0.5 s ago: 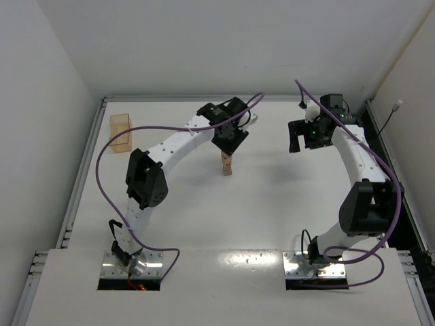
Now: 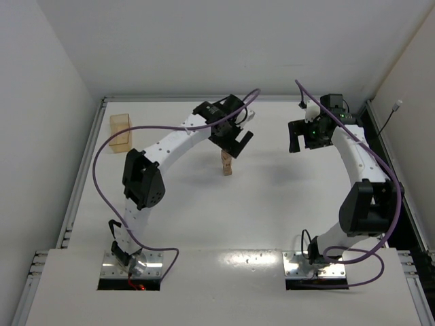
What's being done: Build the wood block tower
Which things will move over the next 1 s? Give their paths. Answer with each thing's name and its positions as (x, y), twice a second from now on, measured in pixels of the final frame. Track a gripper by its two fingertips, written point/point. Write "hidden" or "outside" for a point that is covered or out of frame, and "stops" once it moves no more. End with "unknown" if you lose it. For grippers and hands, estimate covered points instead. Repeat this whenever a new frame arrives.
robot's left gripper: (218, 143)/(236, 156) (175, 124)/(199, 129) (143, 161)/(166, 162)

